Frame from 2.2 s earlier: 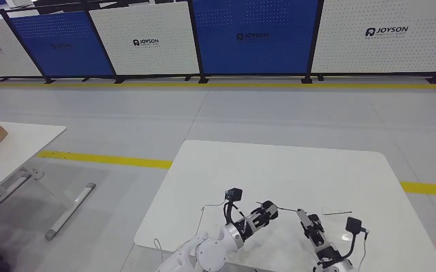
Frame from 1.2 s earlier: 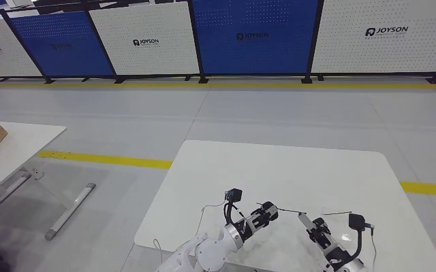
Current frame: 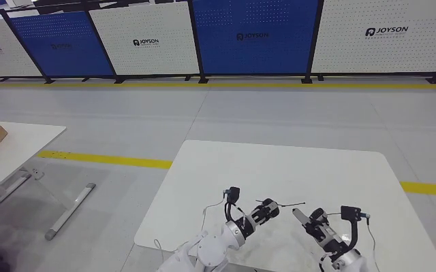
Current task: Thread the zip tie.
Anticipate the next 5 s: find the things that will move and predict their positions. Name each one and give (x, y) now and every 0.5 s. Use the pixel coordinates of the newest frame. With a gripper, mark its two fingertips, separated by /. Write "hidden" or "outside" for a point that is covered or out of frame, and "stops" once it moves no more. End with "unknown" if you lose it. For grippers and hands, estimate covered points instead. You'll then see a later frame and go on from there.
robot's left gripper: (278, 201)/(278, 201) (278, 204)/(279, 204) (279, 203)/(279, 203) (278, 202)/(278, 202) (279, 202)/(279, 202) (281, 203)/(281, 203) (281, 203)/(281, 203) (281, 204)/(281, 204) stops
robot's right gripper: (293, 210)/(313, 212) (292, 211)/(316, 208) (286, 209)/(312, 203) (286, 206)/(305, 202) (294, 201)/(294, 201) (291, 203)/(291, 203) (288, 205)/(300, 202) (292, 203)/(296, 202) (293, 203)/(293, 203) (291, 204)/(291, 204) (288, 206)/(302, 202)

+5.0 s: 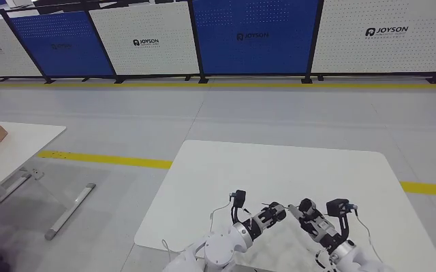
black zip tie: (275, 205) (276, 207) (276, 210) (274, 214) (272, 215) (273, 213) (275, 212) (274, 213) (274, 212) (276, 209) (278, 206)
black zip tie: (298, 206) (298, 206) (297, 206) (298, 206) (299, 205) (302, 203) (302, 202) (302, 203) (301, 203) (301, 199) (301, 195)
robot's right gripper: (288, 206)/(302, 202) (295, 203)/(295, 203) (293, 204)/(293, 204) (297, 204)/(297, 204) (298, 203)/(299, 203) (302, 200)/(303, 200) (301, 200)/(302, 200) (301, 200)/(301, 200) (300, 201)/(301, 201) (294, 206)/(313, 202) (295, 208)/(317, 204)

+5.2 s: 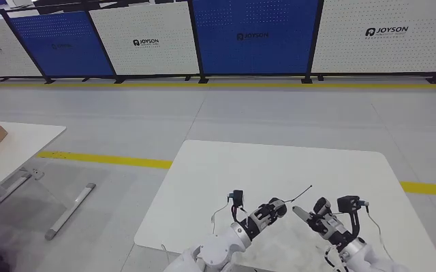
black zip tie: (279, 205) (279, 204) (279, 203) (279, 203) (280, 205) (281, 206) (282, 208) (279, 211) (277, 214) hidden hidden
black zip tie: (301, 194) (301, 193) (301, 191) (301, 191) (302, 193) (304, 195) (304, 198) (298, 202) (293, 205) stops
robot's left gripper: (284, 199)/(284, 199) (282, 198)/(282, 198) (281, 196)/(281, 196) (284, 197)/(284, 197) (287, 201)/(287, 201) (287, 201)/(287, 201) (289, 202)/(289, 202) (290, 203)/(290, 203) (290, 203)/(290, 203) (294, 204)/(294, 203) (295, 205)/(295, 204)
robot's right gripper: (293, 208)/(317, 201) (296, 208)/(323, 198) (298, 205)/(331, 195) (291, 207)/(322, 196) (290, 203)/(304, 197) (289, 204)/(300, 199) (291, 203)/(299, 199) (294, 201)/(294, 201) stops

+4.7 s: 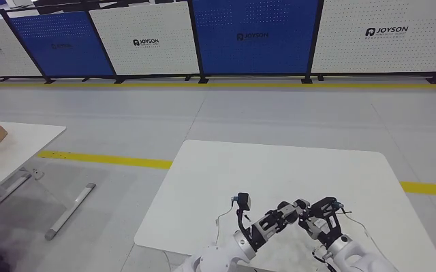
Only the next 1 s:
robot's right gripper: (293, 202)/(294, 202) (294, 202)/(294, 202) (294, 200)/(305, 195)

